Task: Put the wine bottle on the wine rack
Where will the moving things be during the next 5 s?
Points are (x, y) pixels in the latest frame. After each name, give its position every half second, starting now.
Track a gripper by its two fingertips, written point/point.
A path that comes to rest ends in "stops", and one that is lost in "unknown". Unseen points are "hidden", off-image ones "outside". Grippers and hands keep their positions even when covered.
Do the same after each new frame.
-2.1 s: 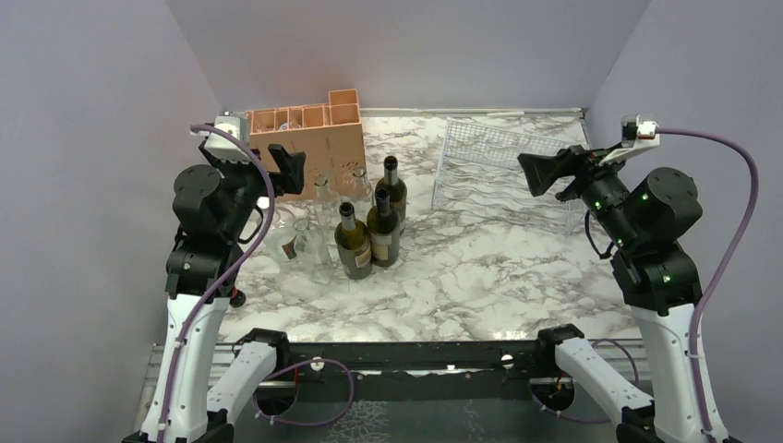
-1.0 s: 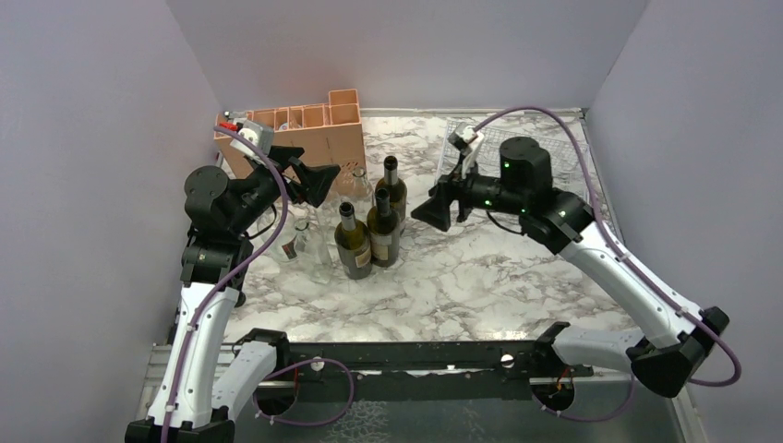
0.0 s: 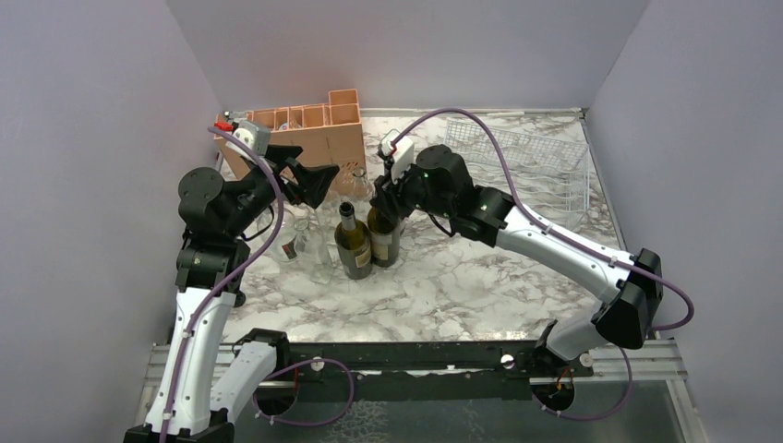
dark green wine bottle: (383, 231) (387, 230) (433, 236) (451, 248) (461, 253) (464, 250) (467, 250) (473, 243) (478, 226) (469, 220) (467, 220)
robot's left gripper: (303, 147)/(337, 164) (321, 149)/(349, 175) (373, 168)/(386, 200) (434, 208)/(451, 236) (443, 238)/(461, 270) (451, 248)/(463, 283) (459, 246)/(467, 278) (472, 218)/(476, 254) (487, 195)/(481, 222) (482, 195)/(472, 218) (482, 198)/(470, 219)
robot's right gripper: (371, 201)/(381, 190) (381, 200)/(388, 192) (433, 196)/(443, 191) (460, 208)/(470, 205) (480, 212)/(490, 209) (476, 218)/(485, 214) (477, 217)/(490, 212) (490, 219)/(516, 211) (504, 241)/(525, 236) (488, 268)/(506, 263) (480, 273)/(496, 269)

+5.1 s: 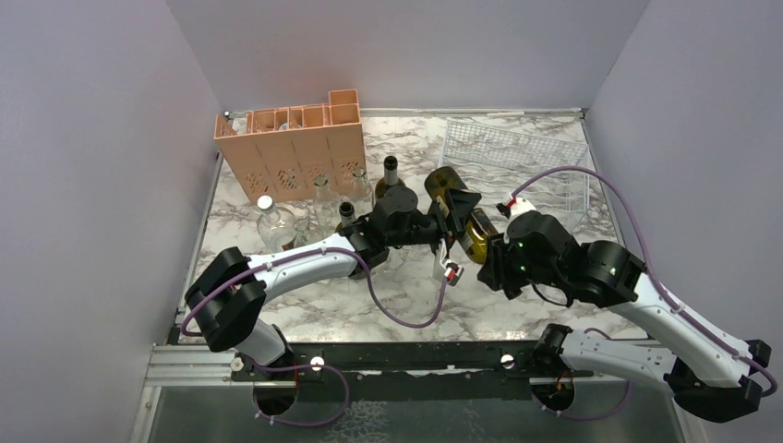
dark green wine bottle: (466, 220) (473, 212) (478, 207) (466, 227) (460, 241) (461, 239) (462, 225) (459, 203) (454, 186) stops
robot's left gripper: (481, 197)/(470, 218) (482, 191)/(469, 218) (465, 166)/(467, 205) (395, 154)/(431, 186) (370, 167)/(409, 188) (368, 167)/(407, 187) (362, 165)/(401, 184) (364, 166)/(402, 186) (369, 167)/(408, 188) (376, 167)/(413, 191) (375, 169)/(413, 194)
robot's right gripper: (481, 273)/(492, 271) (482, 271)/(492, 269) (496, 251)/(506, 250) (472, 285)/(481, 283) (467, 290)/(476, 289) (465, 286)/(474, 286) (459, 268)/(468, 269) (449, 238)/(457, 240) (442, 220)/(450, 223) (430, 206)/(452, 212) (464, 203)/(481, 208)

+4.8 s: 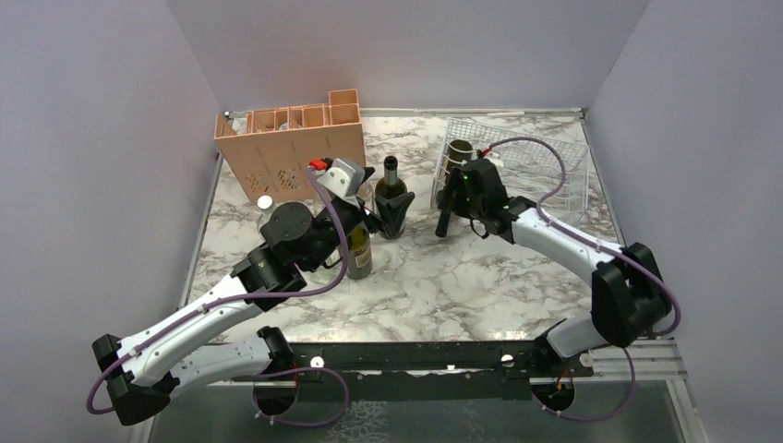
wine bottle with brown label: (390, 202) (390, 202) (390, 202) (390, 202) (390, 202) (390, 202) (390, 202) (392, 204) (402, 212) (425, 227) (448, 242)
robot's left gripper: (375, 168)/(413, 193) (374, 169)/(412, 194) (375, 169)/(412, 195) (378, 171)/(415, 197) (369, 158)/(409, 181) (342, 149)/(387, 166) (324, 149)/(370, 163) (325, 152)/(371, 167) (338, 155)/(383, 172) (408, 192)/(433, 230) (432, 227)/(447, 264)
robot's right gripper: (441, 198)/(464, 205) (506, 211)/(518, 215) (530, 216)/(541, 223) (520, 200)/(541, 212) (501, 189)/(520, 195) (436, 185)/(451, 176) (392, 184)/(405, 169) (378, 174)/(385, 165) (392, 180)/(397, 173) (439, 189)/(446, 182) (457, 208)/(464, 202)

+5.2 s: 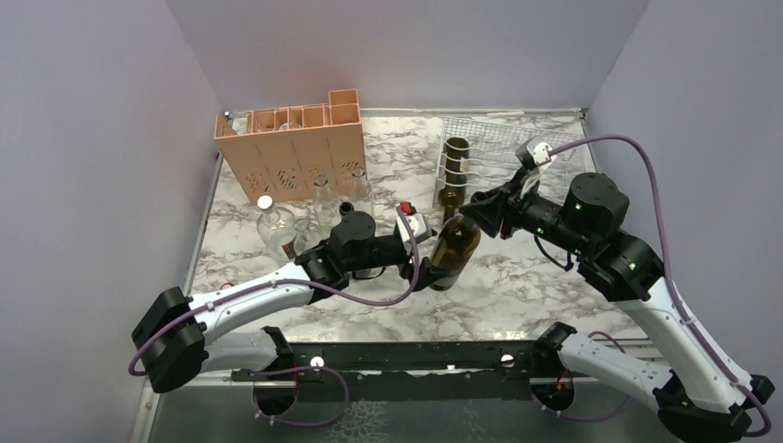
wine bottle with brown label: (456, 247) (457, 242) (456, 233) (464, 213) (467, 195) (463, 194) (464, 195) (475, 194) (493, 202) (493, 224) (494, 237)
robot's left gripper: (438, 234)/(451, 271) (453, 228)/(463, 268) (457, 225)/(465, 259) (460, 196)/(465, 229) (473, 167)/(470, 189) (477, 172)/(469, 188) (475, 175)/(466, 192) (475, 168)/(468, 192) (427, 128)/(452, 162) (418, 148)/(455, 172) (418, 166)/(453, 192)
robot's right gripper: (462, 206)/(468, 199) (468, 205)/(474, 197) (468, 207)/(476, 196) (488, 208)/(513, 187) (492, 233)/(519, 221) (481, 251)/(501, 245) (477, 253)/(486, 250) (488, 242)/(497, 240) (493, 259)/(503, 259) (489, 276)/(499, 276) (494, 284)/(504, 286)

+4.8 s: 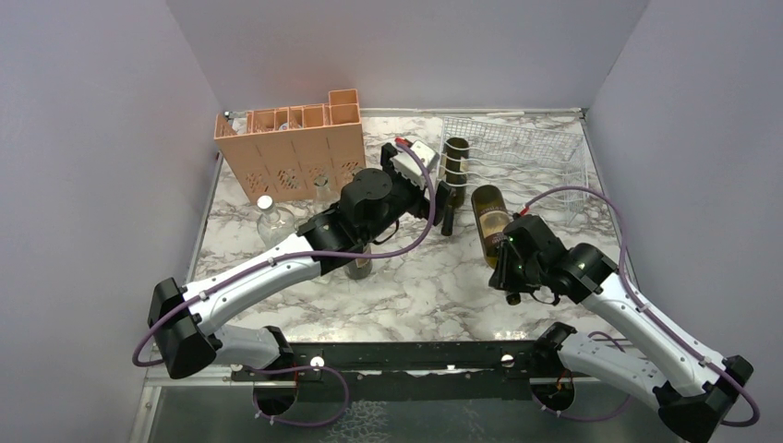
wine bottle with brown label: (494, 234) (493, 242) (488, 237) (487, 218) (483, 193) (483, 182) (476, 170) stops
robot's left gripper: (419, 164)/(454, 190) (419, 169)/(453, 195) (415, 169)/(449, 196) (417, 172)/(450, 199) (419, 176)/(451, 203) (417, 176)/(449, 203) (415, 179)/(448, 206) (415, 179)/(447, 207) (410, 173)/(444, 201) (373, 145)/(416, 167) (307, 132)/(358, 140)
robot's right gripper: (493, 282)/(503, 283) (492, 290)/(502, 291) (479, 278)/(488, 280) (478, 263)/(487, 265) (474, 233)/(483, 235) (473, 219)/(482, 221) (470, 207)/(478, 208) (475, 207)/(486, 209) (474, 196)/(495, 199) (460, 195)/(477, 194) (387, 216)/(399, 200)

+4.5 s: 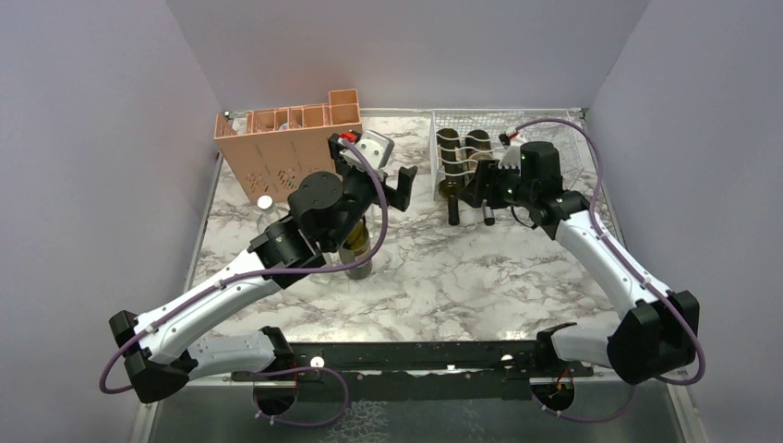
olive wine bottle with silver neck: (352, 245) (352, 245) (352, 245) (355, 245) (394, 242) (434, 240) (446, 242) (444, 242) (445, 235) (447, 228) (448, 224)
robot's left gripper: (372, 145)/(415, 166) (306, 132)/(357, 140) (283, 135)/(335, 139) (284, 138)/(336, 142) (304, 151)/(353, 159) (374, 202)/(409, 224) (421, 230)/(440, 265) (430, 228)/(450, 261) (440, 227)/(455, 255) (440, 213)/(452, 245) (456, 203)/(456, 231)
robot's right gripper: (459, 195)/(477, 194) (385, 216)/(398, 200) (340, 225)/(351, 204) (339, 216)/(345, 207) (378, 212)/(385, 204) (439, 203)/(449, 199) (455, 204)/(465, 202) (455, 206)/(465, 203) (454, 205)/(464, 202) (466, 213)/(490, 201) (482, 243)/(508, 232)

